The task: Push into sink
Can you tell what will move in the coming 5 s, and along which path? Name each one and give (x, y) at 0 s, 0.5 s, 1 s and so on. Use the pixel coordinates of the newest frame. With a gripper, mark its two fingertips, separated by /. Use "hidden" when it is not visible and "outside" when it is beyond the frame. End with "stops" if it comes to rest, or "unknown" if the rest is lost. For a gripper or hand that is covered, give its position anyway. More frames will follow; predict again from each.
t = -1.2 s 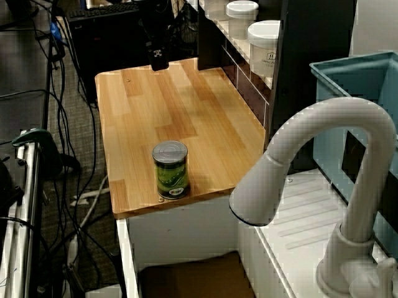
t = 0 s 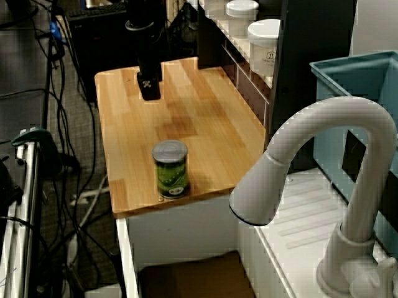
green tin can: (171, 169) (171, 169) (171, 169) (171, 169) (171, 170) hidden hidden hidden hidden (231, 293) (231, 293)
black robot gripper: (152, 99)/(152, 96) (154, 117)/(155, 113) (160, 122)/(160, 118) (157, 133)/(158, 129) (160, 142)/(161, 138) (165, 156)/(165, 151) (166, 169)/(167, 164) (166, 180)/(167, 175) (157, 182)/(159, 177) (150, 184)/(152, 179) (150, 184)/(152, 179)

